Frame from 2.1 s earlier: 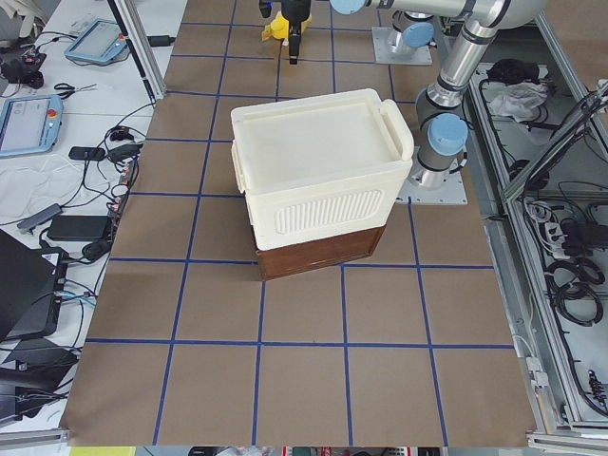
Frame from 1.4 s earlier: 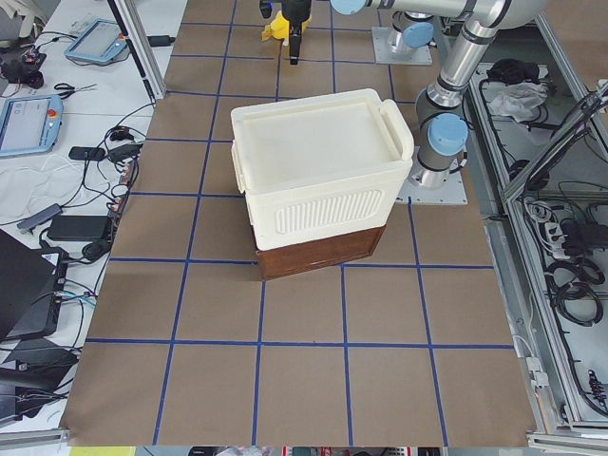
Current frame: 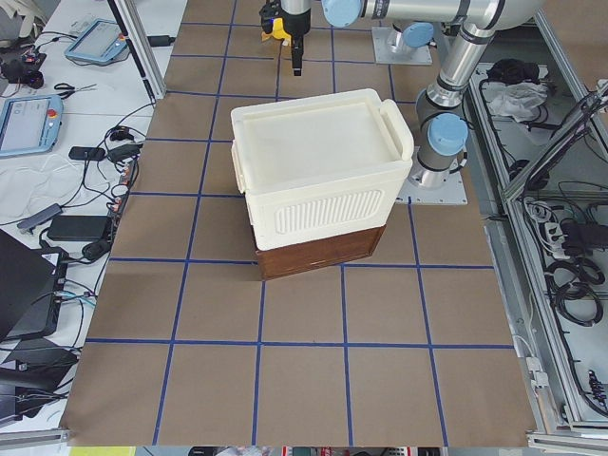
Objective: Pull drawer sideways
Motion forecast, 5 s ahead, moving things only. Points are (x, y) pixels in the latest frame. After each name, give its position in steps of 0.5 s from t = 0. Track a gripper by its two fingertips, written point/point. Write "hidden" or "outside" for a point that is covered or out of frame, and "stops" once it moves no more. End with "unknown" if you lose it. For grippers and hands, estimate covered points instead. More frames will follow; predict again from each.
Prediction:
black robot gripper: (297, 76)/(297, 70) (294, 101)/(293, 95) (290, 127)/(289, 120) (287, 146)/(286, 138) (286, 156)/(284, 147) (286, 161)/(285, 152) (287, 165)/(285, 157) (287, 168)/(285, 160) stops

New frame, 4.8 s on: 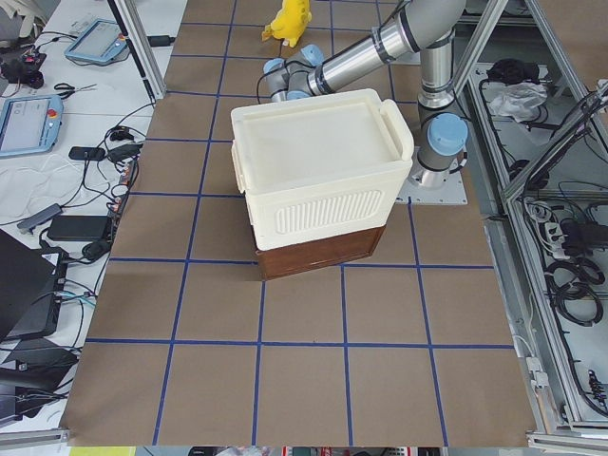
black robot gripper: (286, 170)/(284, 162) (287, 171)/(285, 164) (287, 171)/(286, 166) (288, 172)/(287, 168) (289, 170)/(288, 166) (290, 166)/(290, 162) (293, 159)/(292, 155) (295, 153)/(294, 149) (294, 146)/(293, 140) (291, 131)/(290, 124) (291, 111)/(291, 104)

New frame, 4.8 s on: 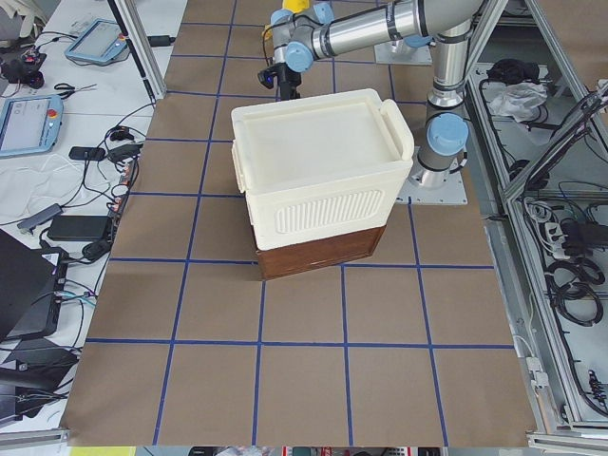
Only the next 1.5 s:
black robot gripper: (290, 118)/(289, 110) (294, 102)/(293, 95) (298, 86)/(298, 81) (302, 70)/(302, 66)

